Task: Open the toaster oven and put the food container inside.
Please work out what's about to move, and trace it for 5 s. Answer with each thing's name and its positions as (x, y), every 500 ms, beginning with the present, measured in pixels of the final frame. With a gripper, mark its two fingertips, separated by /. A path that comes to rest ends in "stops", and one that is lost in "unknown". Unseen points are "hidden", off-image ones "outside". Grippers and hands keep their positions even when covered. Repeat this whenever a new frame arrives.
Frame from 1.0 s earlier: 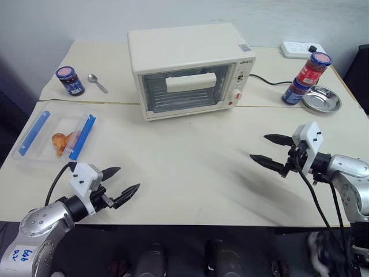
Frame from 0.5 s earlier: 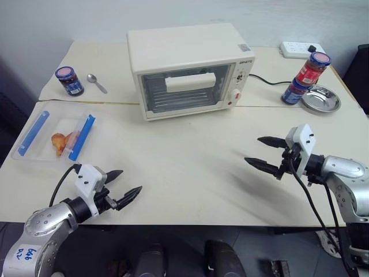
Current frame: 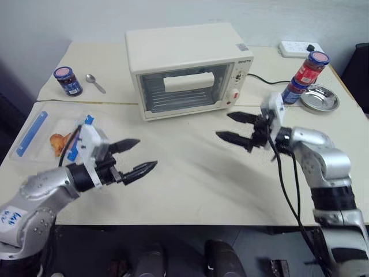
glass toaster oven door with white handle: (185, 90) (184, 94) (182, 105) (182, 112) (189, 117) (191, 134) stops
clear food container with blue clips: (55, 135) (53, 136) (48, 137) (46, 137) (55, 135) (55, 135) (55, 135) (59, 132) (59, 132) (61, 132) (120, 147)
left gripper: (140, 140)/(157, 162) (136, 106)/(154, 130) (130, 86)/(146, 104) (144, 95)/(151, 103) (159, 114)/(161, 117) (160, 143)/(162, 145) (130, 123)/(133, 126) (35, 156)/(37, 159) (36, 160)/(37, 162) (39, 161)/(42, 163) (89, 149)/(91, 152)
right gripper: (227, 114)/(216, 132) (215, 98)/(202, 115) (208, 109)/(197, 129) (206, 115)/(194, 135) (229, 131)/(217, 148) (246, 129)/(235, 150) (236, 118)/(230, 143) (222, 115)/(222, 142) (219, 122)/(217, 150) (228, 122)/(223, 148) (234, 126)/(228, 150)

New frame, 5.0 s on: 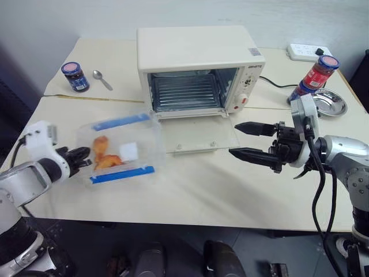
glass toaster oven door with white handle: (191, 134) (191, 134) (191, 134) (191, 134) (191, 134) (191, 134) (191, 134) (190, 134) (185, 131) (184, 122) (183, 113)
clear food container with blue clips: (120, 147) (186, 123) (194, 126) (195, 127) (193, 123) (188, 115) (185, 106) (181, 84) (176, 84) stops
left gripper: (89, 149)/(91, 152) (153, 119)/(155, 122) (166, 113)/(167, 116) (157, 89)/(160, 94) (161, 109)/(163, 113) (173, 124)/(175, 127) (178, 132)/(180, 134) (158, 86)/(160, 89) (142, 104)/(146, 111) (128, 105)/(136, 122) (114, 107)/(126, 134)
right gripper: (234, 126)/(228, 150) (247, 134)/(238, 156) (258, 136)/(246, 157) (252, 146)/(246, 158) (236, 146)/(234, 152) (222, 138)/(220, 141) (209, 127)/(208, 129) (214, 102)/(212, 104) (228, 139)/(227, 142) (232, 124)/(230, 126) (235, 109)/(234, 111)

